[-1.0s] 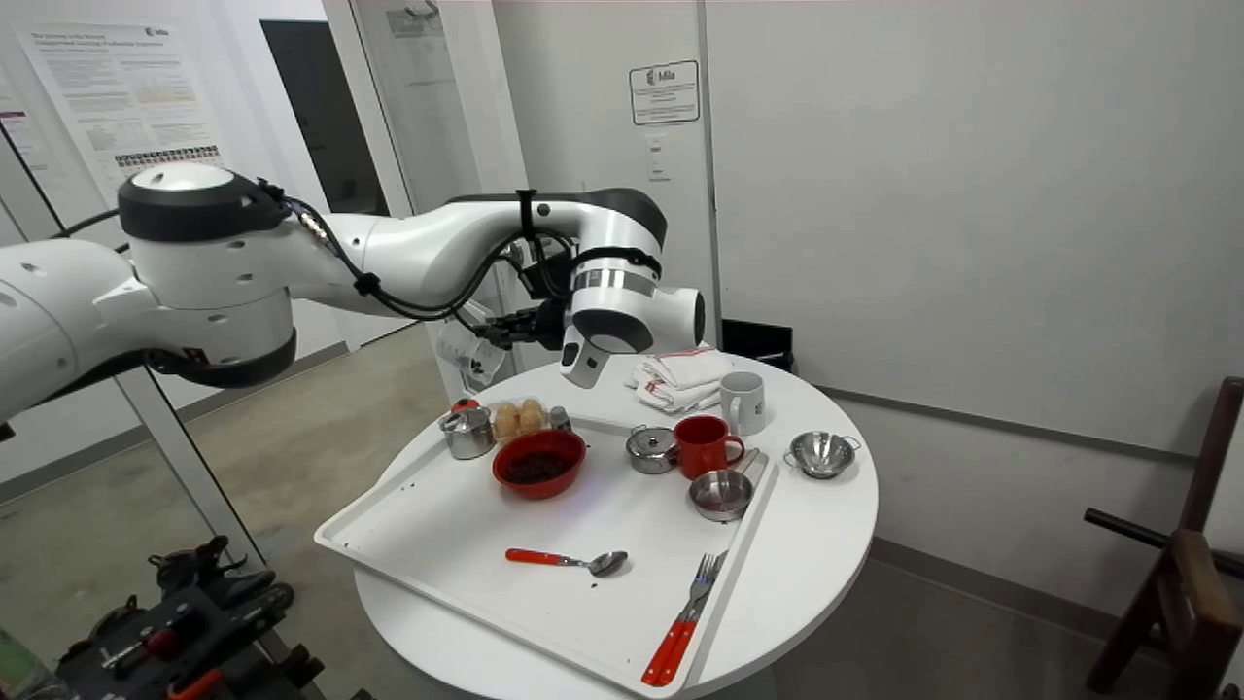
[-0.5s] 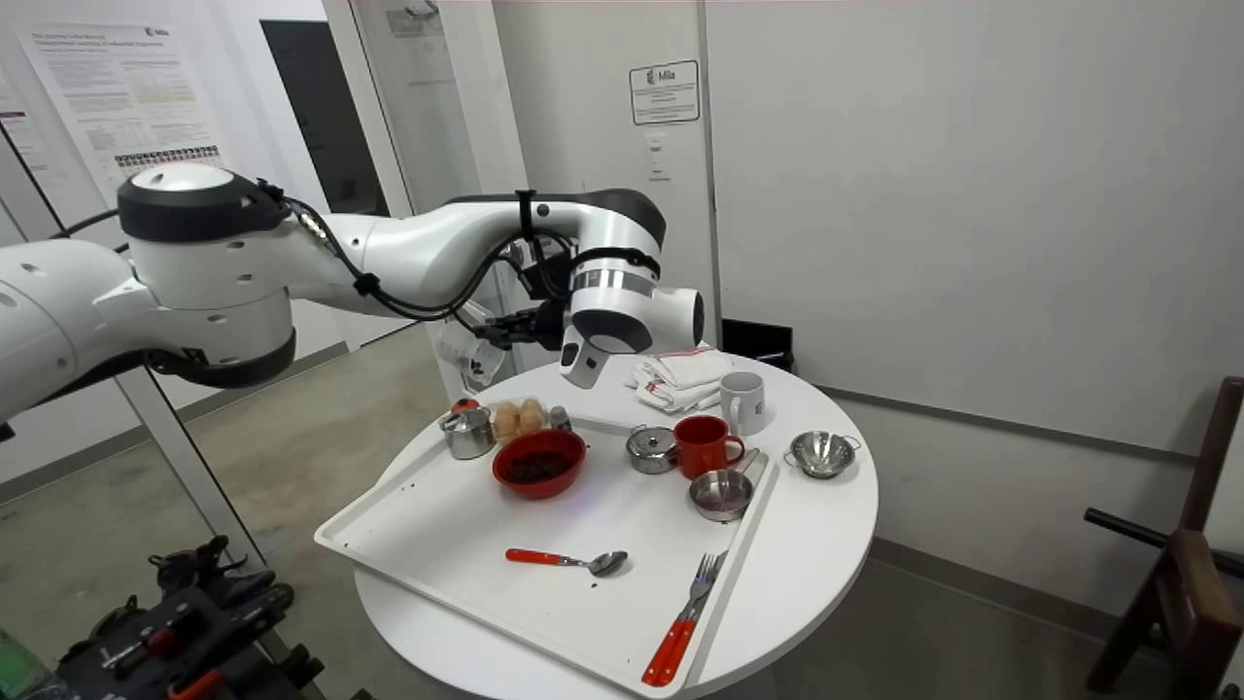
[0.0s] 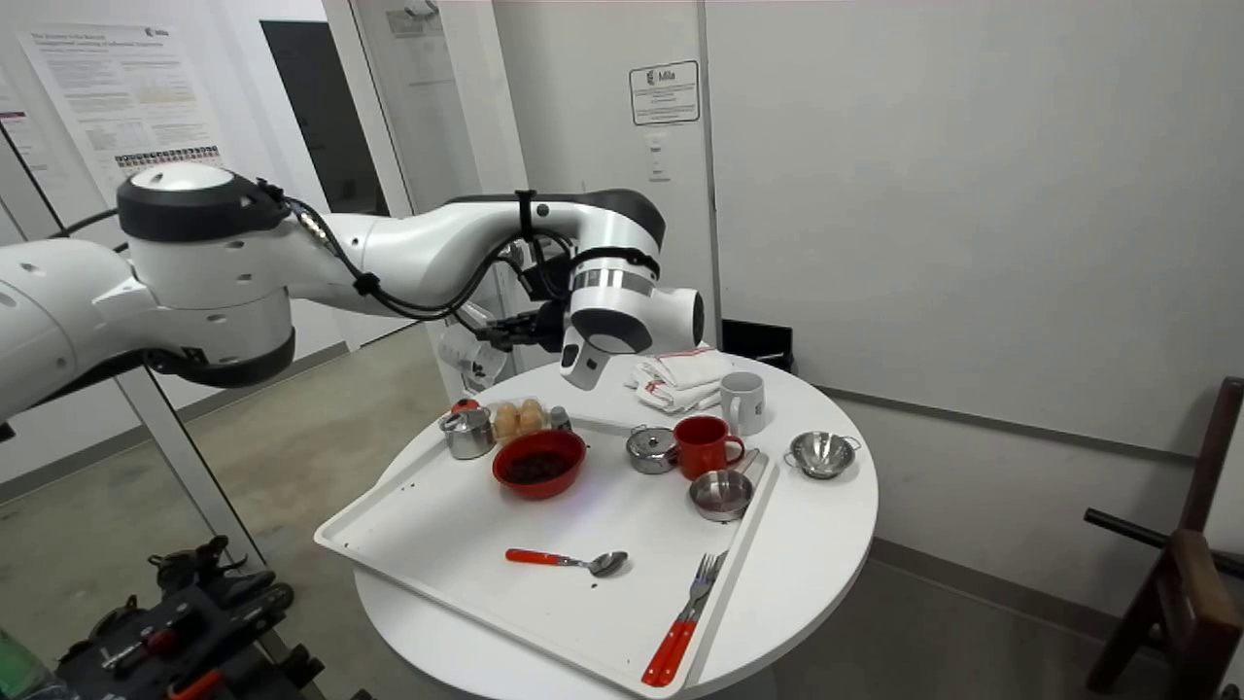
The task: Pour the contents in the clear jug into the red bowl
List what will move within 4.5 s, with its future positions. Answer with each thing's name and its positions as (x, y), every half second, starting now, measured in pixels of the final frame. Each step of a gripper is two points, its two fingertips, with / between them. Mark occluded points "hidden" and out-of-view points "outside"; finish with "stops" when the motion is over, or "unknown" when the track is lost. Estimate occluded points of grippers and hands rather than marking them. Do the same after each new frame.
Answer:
clear plastic jug: (472, 352) (491, 380) (505, 399) (520, 414) (544, 436) (572, 462) (601, 487) (606, 505) stops
gripper: (473, 339)/(483, 334) (488, 363)/(499, 357) (490, 375)/(501, 369) (497, 390)/(508, 384) (522, 418)/(535, 411) (574, 440)/(588, 432) (593, 465)/(607, 457) (580, 486)/(594, 478) (572, 487)/(599, 473) (556, 487)/(603, 463)

